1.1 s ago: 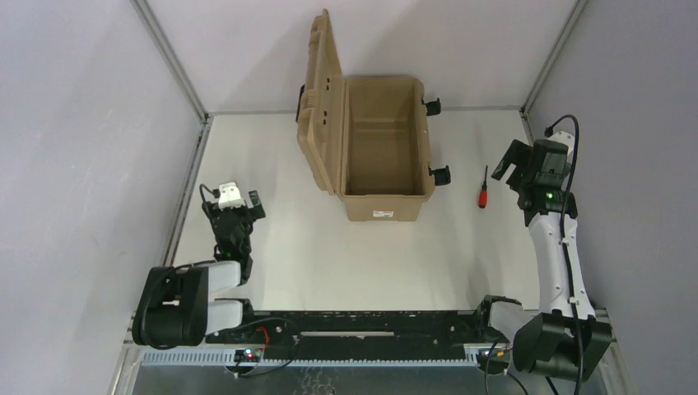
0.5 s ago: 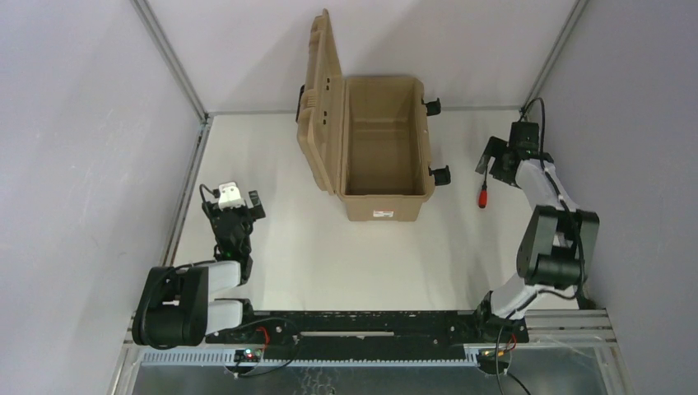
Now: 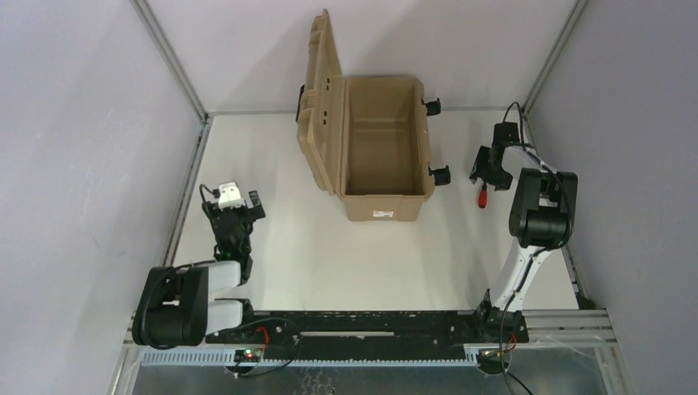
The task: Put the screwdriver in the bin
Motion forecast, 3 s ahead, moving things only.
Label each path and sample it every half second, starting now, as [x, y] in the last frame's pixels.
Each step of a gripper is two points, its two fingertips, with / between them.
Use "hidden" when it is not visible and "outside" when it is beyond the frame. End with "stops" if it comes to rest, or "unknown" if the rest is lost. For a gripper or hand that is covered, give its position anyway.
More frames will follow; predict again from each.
red-handled screwdriver: [483, 189] [493, 167] [458, 125] [392, 147] [377, 165] stops
right gripper: [473, 180]/[491, 185] [488, 159]/[498, 162] [455, 122]/[462, 124] [388, 144]/[395, 144] [367, 156]/[382, 156] [398, 145]/[419, 147] [464, 135]/[483, 138]

